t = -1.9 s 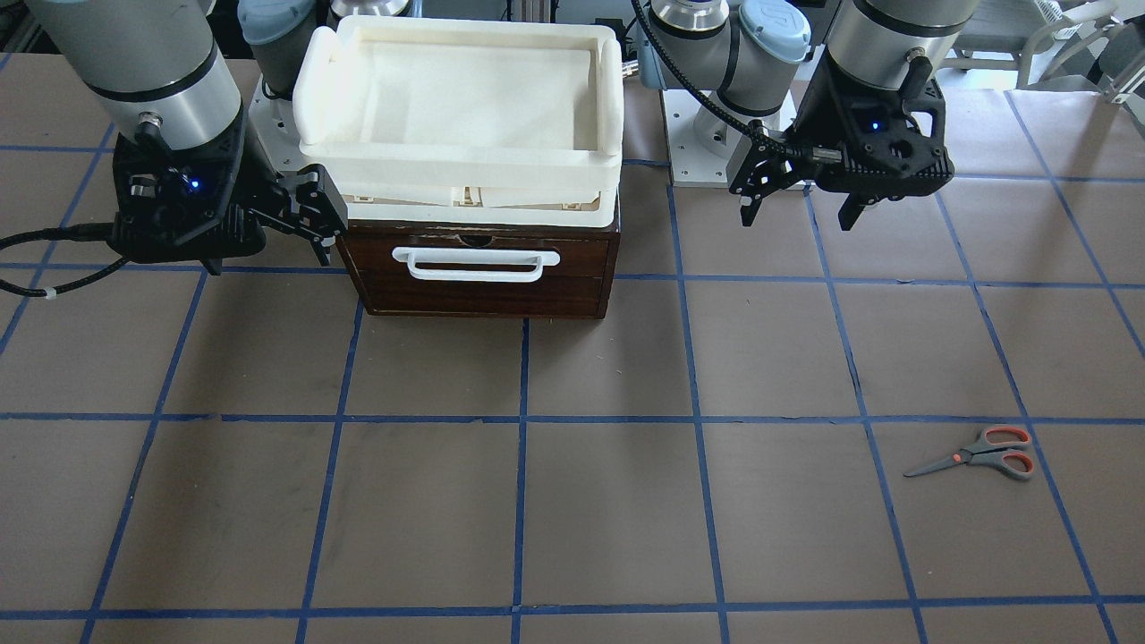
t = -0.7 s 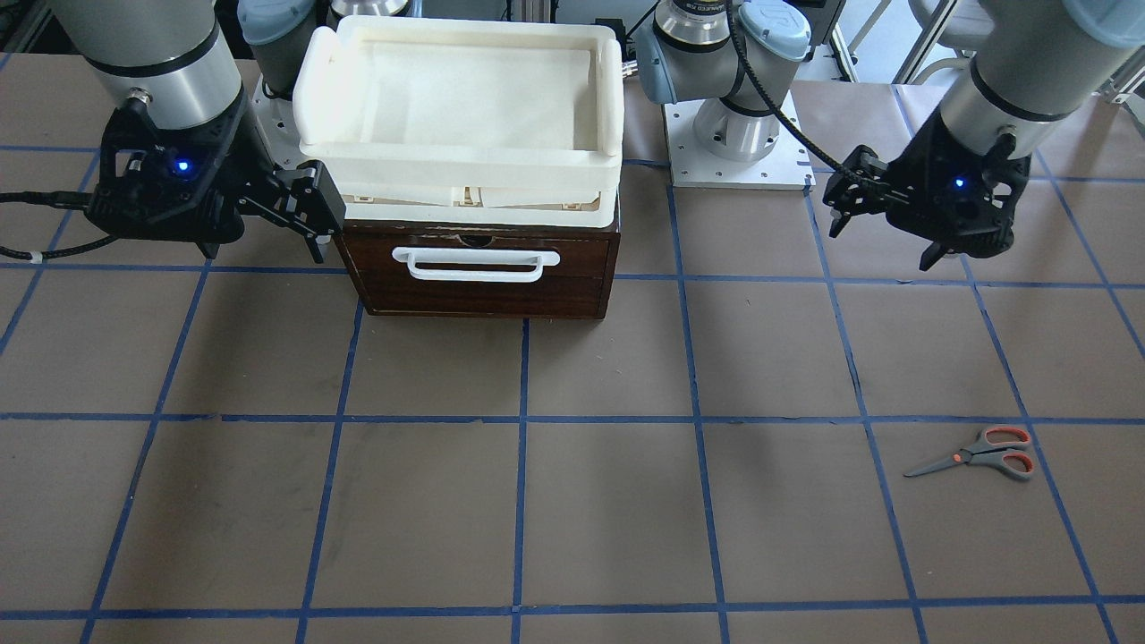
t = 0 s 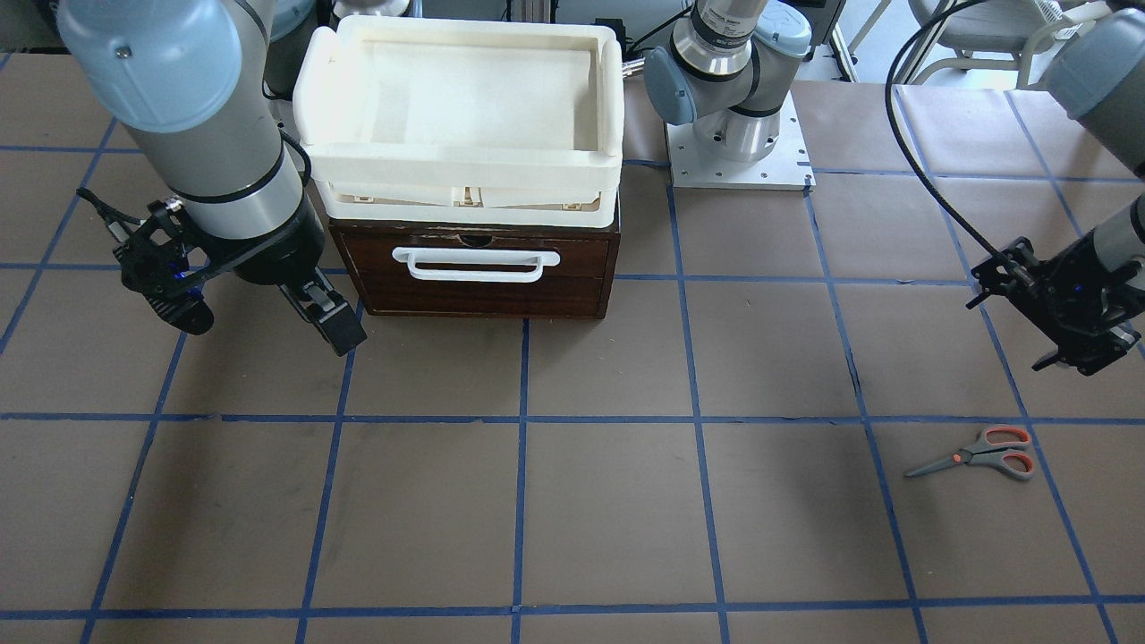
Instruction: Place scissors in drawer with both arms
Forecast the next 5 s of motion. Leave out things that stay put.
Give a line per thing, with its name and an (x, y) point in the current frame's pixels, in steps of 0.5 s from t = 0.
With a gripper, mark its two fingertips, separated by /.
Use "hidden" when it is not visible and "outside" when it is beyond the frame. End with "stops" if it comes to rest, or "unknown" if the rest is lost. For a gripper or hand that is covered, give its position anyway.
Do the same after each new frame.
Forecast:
robot's left gripper: (1030, 364)/(970, 308) (1048, 437)/(1009, 375) (1023, 472)/(995, 409) (1014, 480)/(988, 421) (1007, 481)/(984, 428) (998, 475)/(976, 424) (990, 476)/(968, 425) (985, 474)/(967, 432) (978, 465)/(969, 443) (983, 465)/(973, 444) (992, 466)/(982, 445)
robot's right gripper: (348, 345)/(297, 284) (417, 369)/(387, 300) (454, 370)/(439, 299) (464, 357)/(460, 286) (467, 343)/(468, 274) (466, 330)/(467, 262) (469, 332)/(471, 265) (475, 332)/(476, 265) (476, 329)/(477, 263) (478, 336)/(477, 272) (481, 362)/(477, 297)

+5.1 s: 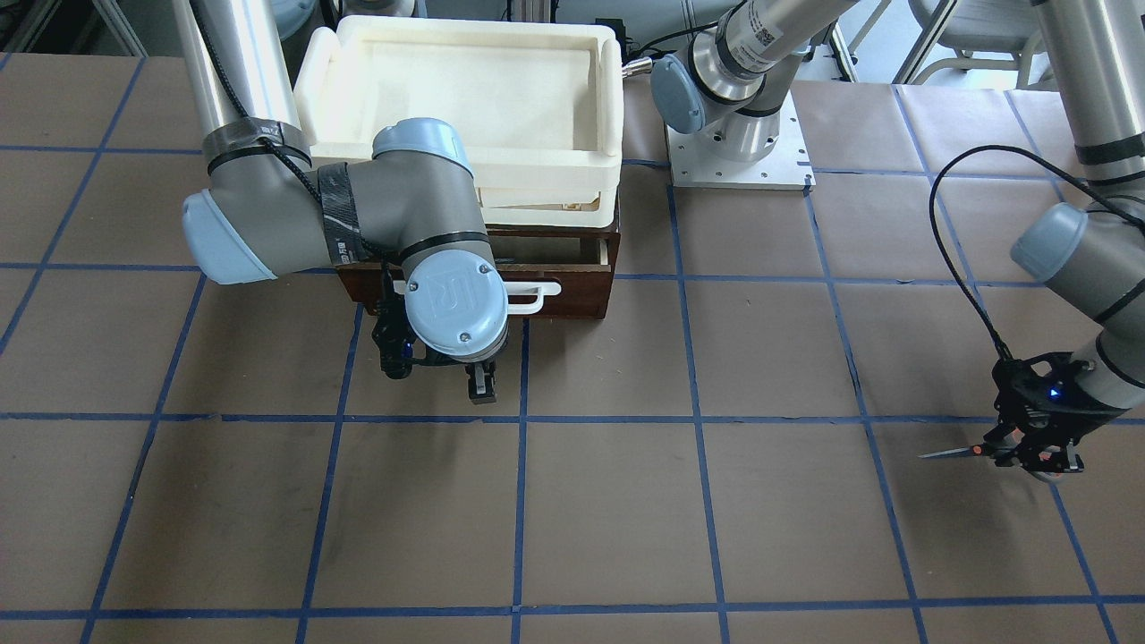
scissors with orange-grey handles: (1004, 454) (1002, 431) (971, 397) (920, 356) (887, 331) (878, 322) (878, 321) (878, 322) (878, 323) (877, 324) (828, 317)
wooden drawer with white handle: (478, 263) (476, 271) (475, 278) (474, 284) (472, 293) (470, 302) (468, 308) (467, 313) stops
robot's left gripper: (996, 464)/(986, 442) (998, 444)/(989, 421) (992, 422)/(984, 397) (918, 379)/(911, 353) (868, 331)/(861, 305) (867, 329)/(860, 303) (868, 331)/(860, 305) (867, 332)/(860, 306) (868, 333)/(861, 307) (869, 334)/(861, 308) (829, 330)/(824, 304)
robot's right gripper: (481, 368)/(476, 302) (480, 383)/(472, 316) (481, 393)/(469, 326) (482, 408)/(467, 340) (483, 423)/(465, 355) (474, 439)/(455, 371) (477, 455)/(458, 386) (469, 461)/(450, 391) (462, 469)/(443, 399) (461, 476)/(442, 405) (456, 462)/(436, 388)

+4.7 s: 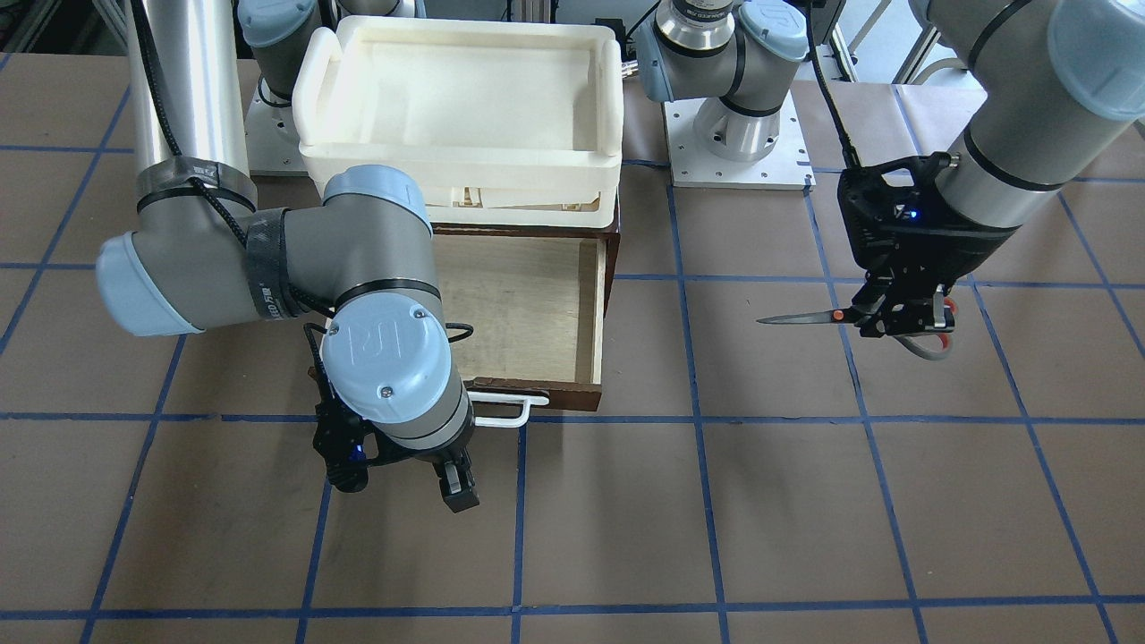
scissors with orange-grey handles: (877, 324) (794, 312) (711, 301) (644, 299) (591, 306) (538, 313) (534, 312) (530, 311) (526, 309) stops
robot's left gripper: (865, 334)/(857, 307) (793, 326)/(789, 300) (704, 312)/(700, 287) (616, 312)/(613, 288) (554, 326)/(552, 302) (527, 323)/(525, 299) (520, 319)/(519, 295) (518, 321)/(517, 297) (511, 318)/(510, 295) stops
robot's right gripper: (460, 475)/(441, 403) (446, 445)/(421, 372) (357, 400)/(302, 337) (326, 339)/(237, 306) (302, 305)/(200, 295) (282, 287)/(179, 280) (281, 282)/(177, 276) (288, 271)/(185, 270) (308, 262)/(207, 266) (310, 260)/(211, 265) (314, 260)/(216, 264)

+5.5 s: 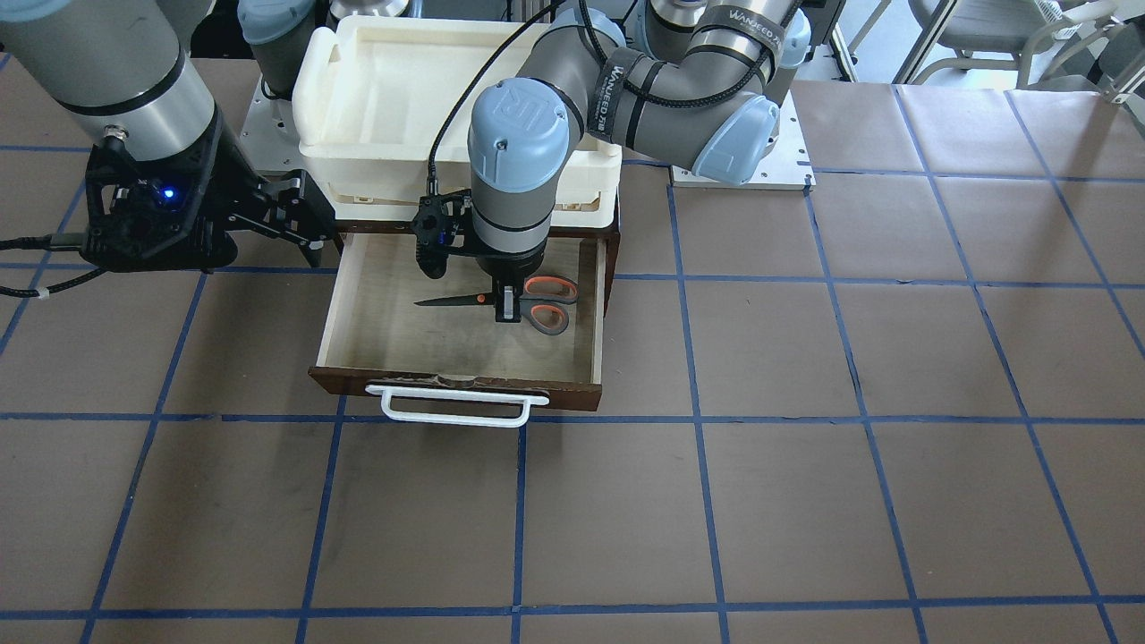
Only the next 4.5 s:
robot's left gripper: (504, 311)/(504, 288) (506, 321)/(505, 274) (510, 309)/(509, 257) (608, 301)/(582, 244) (766, 276)/(698, 229) (836, 241)/(745, 224) (830, 237)/(741, 233) stops

